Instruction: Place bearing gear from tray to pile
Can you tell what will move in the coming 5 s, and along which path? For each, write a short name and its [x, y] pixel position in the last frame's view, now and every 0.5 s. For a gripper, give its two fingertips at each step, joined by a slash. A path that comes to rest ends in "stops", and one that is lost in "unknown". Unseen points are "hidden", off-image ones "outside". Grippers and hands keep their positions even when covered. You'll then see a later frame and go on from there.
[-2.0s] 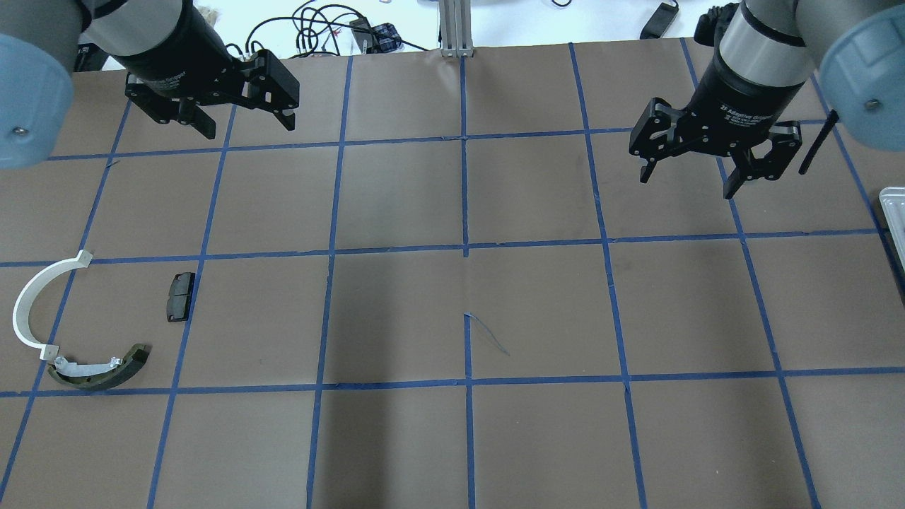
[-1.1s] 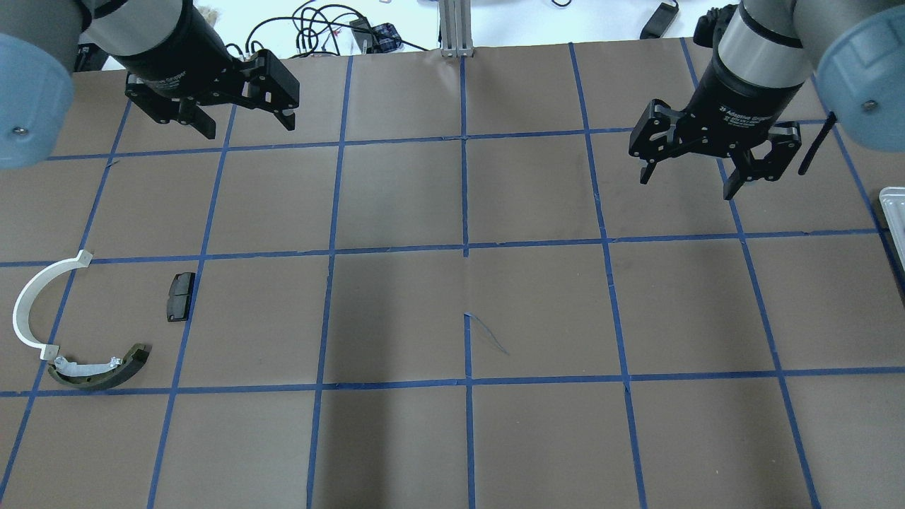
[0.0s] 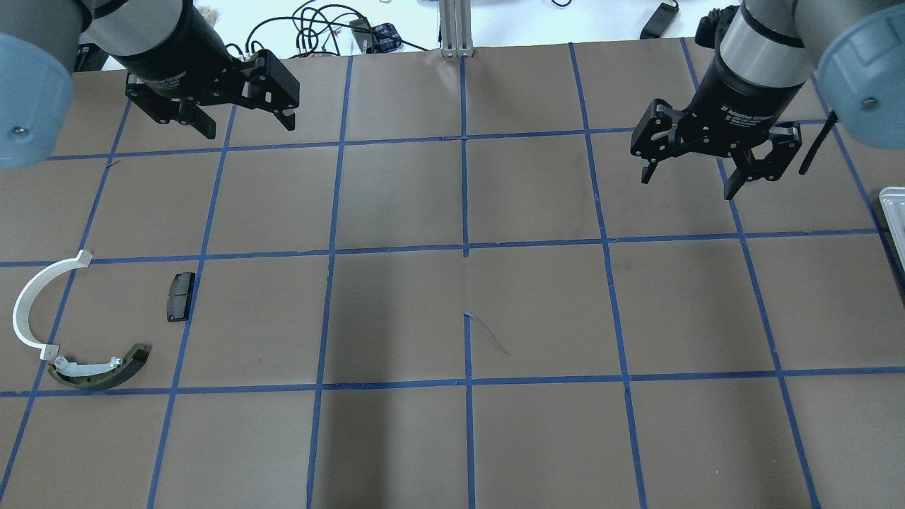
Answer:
robot's right gripper: [648, 179]/[724, 194] [649, 177]/[724, 192] [724, 171]/[797, 184] [854, 181]/outside outside outside outside outside outside outside outside

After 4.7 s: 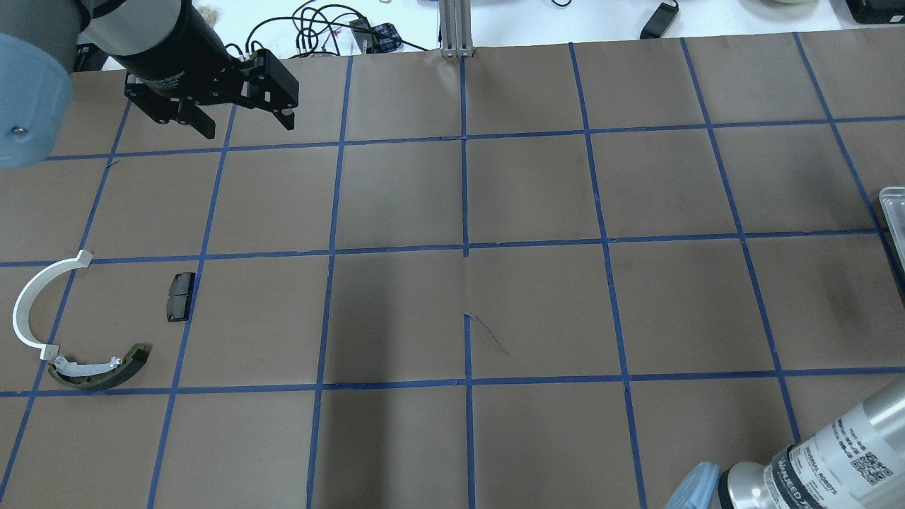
small black bearing gear: hidden hidden hidden [616, 168] [501, 207] [445, 250] [436, 280] [437, 294] stops
robot's left gripper: [217, 132]/[290, 123] [217, 132]/[289, 122] [217, 131]/[289, 122] [216, 131]/[288, 122] [217, 131]/[289, 122] [217, 131]/[289, 122] [215, 131]/[287, 121] [215, 132]/[287, 122] [241, 153]/[308, 142] [339, 216]/[396, 207] [397, 276]/[447, 269]
robot's right gripper: outside outside [767, 155]/[782, 152] [605, 169]/[620, 169] [495, 209]/[509, 210] [437, 250]/[451, 251] [430, 285]/[444, 286] [425, 262]/[465, 266] [521, 191]/[575, 200] [642, 164]/[699, 173] [789, 178]/[846, 175]

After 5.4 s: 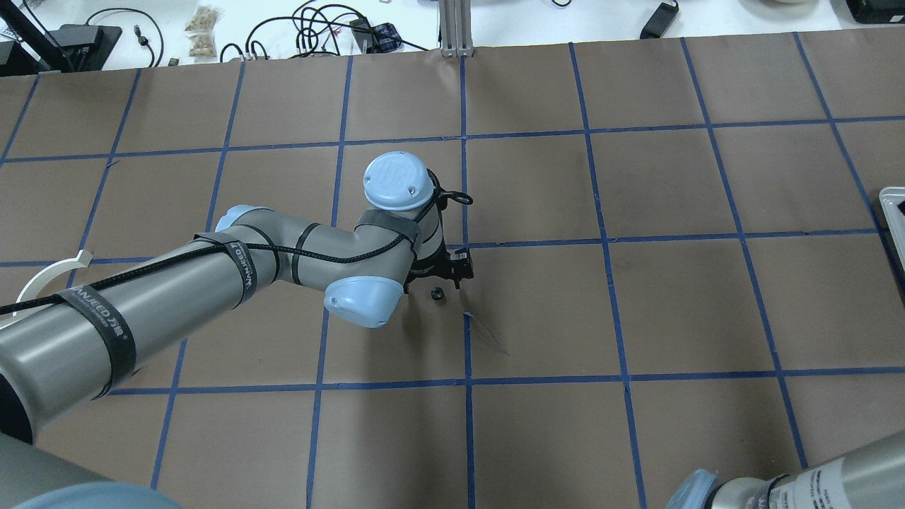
small black bearing gear: [437, 294] [433, 292] [426, 285] [370, 242] [255, 228] [169, 249] [150, 279] [140, 294] stops
small black bearing gear: hidden hidden hidden hidden hidden hidden hidden hidden [885, 204] [799, 196] [698, 187]
robot's left gripper: [409, 288]/[458, 283] [421, 291]/[444, 289] [424, 285]/[437, 284] [369, 238]/[383, 236] [246, 219]/[260, 219] [147, 257]/[160, 257] [131, 280]/[151, 281] [109, 252]/[156, 253] [141, 173]/[205, 163] [196, 137]/[272, 126] [208, 143]/[280, 135]
robot's right gripper: outside outside outside outside outside outside outside outside [904, 212]/outside [813, 190]/[828, 190] [696, 191]/[711, 192]

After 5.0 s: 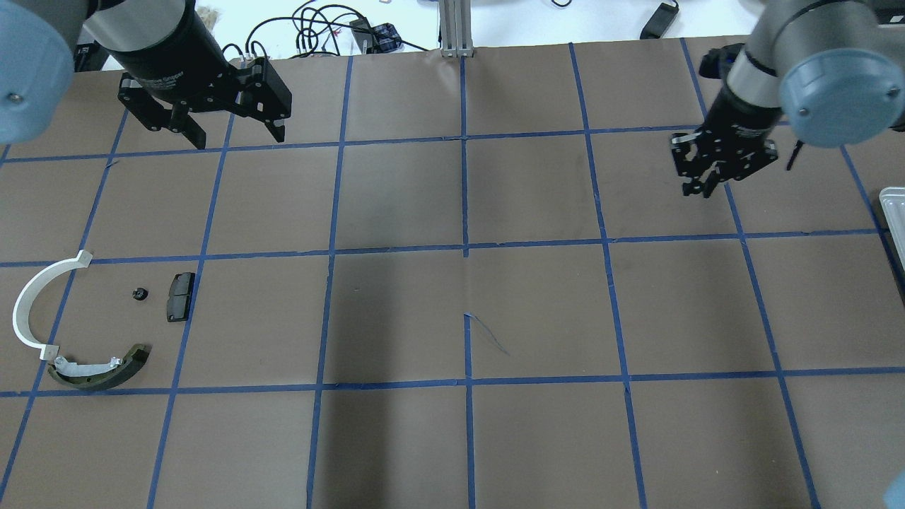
small black bearing gear: [694, 187] [562, 217] [480, 249] [450, 275] [441, 288] [441, 288] [441, 288] [441, 288] [441, 288] [441, 288] [435, 277]
robot's left gripper: [208, 143]/[280, 136] [202, 145]/[276, 138] [203, 146]/[277, 140] [208, 151]/[280, 145] [237, 194]/[302, 188] [286, 246]/[341, 242] [356, 269]/[408, 263] [405, 282]/[453, 275] [413, 287]/[461, 282] [424, 294]/[461, 291] [435, 290]/[450, 289]
robot's right gripper: [689, 192]/[705, 193] [547, 220]/[561, 223] [470, 253]/[483, 256] [443, 282]/[455, 285] [434, 275]/[464, 281] [485, 205]/[540, 215] [558, 179]/[621, 188] [588, 189]/[656, 193] [603, 187]/[673, 189] [612, 182]/[682, 185] [614, 179]/[685, 183]

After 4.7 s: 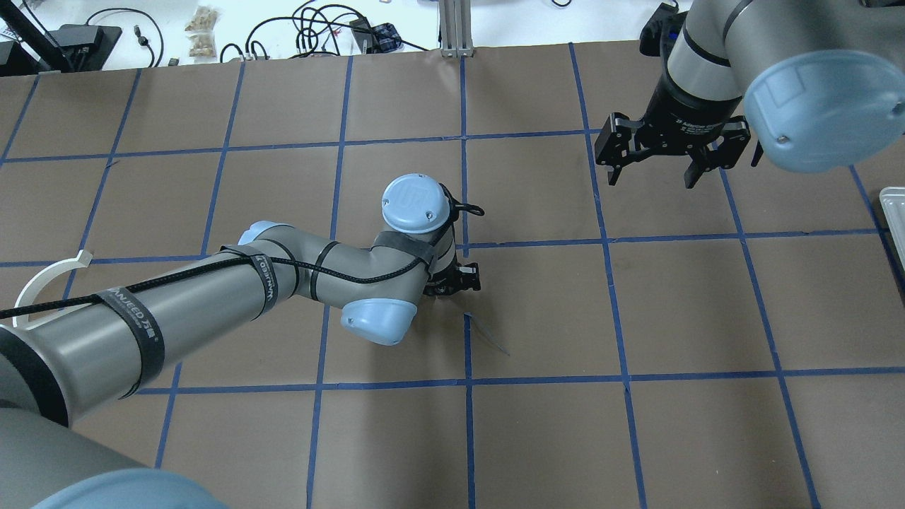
small black bearing gear: [441, 288] [428, 266] [326, 249] [220, 248] [145, 263] [117, 283] [118, 292] stops
robot's left gripper: [433, 295]/[454, 293] [425, 275]/[440, 273] [333, 250]/[349, 248] [222, 257]/[238, 255] [151, 273]/[166, 273] [119, 292]/[133, 291] [110, 294]/[140, 294] [88, 274]/[133, 274] [117, 237]/[172, 232] [193, 213]/[259, 204] [207, 191]/[281, 184]

